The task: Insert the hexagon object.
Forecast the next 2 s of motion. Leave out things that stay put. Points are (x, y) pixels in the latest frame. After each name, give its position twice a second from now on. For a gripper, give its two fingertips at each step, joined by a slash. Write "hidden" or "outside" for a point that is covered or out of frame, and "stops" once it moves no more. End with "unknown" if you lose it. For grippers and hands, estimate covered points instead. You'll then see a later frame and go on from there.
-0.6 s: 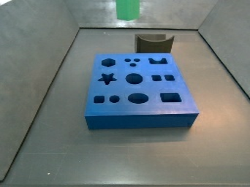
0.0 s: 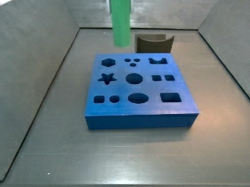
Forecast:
green hexagonal peg: (121, 21) (111, 40) (109, 44) (107, 45) (105, 52)
robot gripper: (109, 13)/(132, 12) (101, 36)/(120, 34) (99, 39)/(118, 38) (97, 42)/(115, 40) (96, 49)/(113, 47)

